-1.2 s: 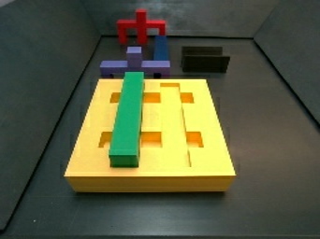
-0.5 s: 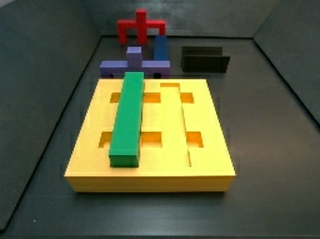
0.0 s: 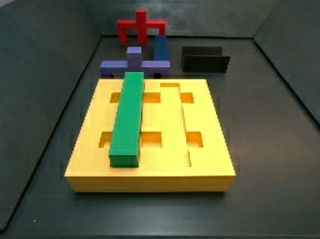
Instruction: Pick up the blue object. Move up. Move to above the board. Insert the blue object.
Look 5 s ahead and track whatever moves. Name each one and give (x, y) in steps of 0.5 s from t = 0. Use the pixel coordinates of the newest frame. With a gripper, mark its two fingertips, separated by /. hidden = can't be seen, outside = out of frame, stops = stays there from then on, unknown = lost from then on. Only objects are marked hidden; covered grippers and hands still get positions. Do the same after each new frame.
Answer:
robot gripper: outside outside outside (150, 43)/(180, 44) (150, 46)/(175, 47) (151, 49)/(171, 50) (150, 51)/(167, 51) (149, 52)/(165, 52) (147, 52)/(164, 52) outside outside

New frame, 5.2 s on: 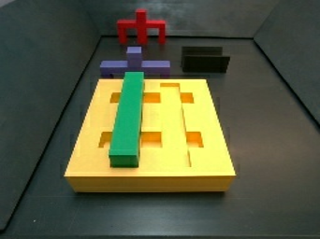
blue rectangular bar: hidden hidden hidden hidden hidden (188, 39) (181, 84) (181, 99) (176, 110) (175, 114) (175, 116)
robot gripper: outside outside outside outside outside (167, 33)/(199, 32) (163, 77)/(192, 77) (164, 91)/(193, 90) (160, 102)/(188, 101) (160, 105)/(188, 104) (161, 107)/(188, 106)

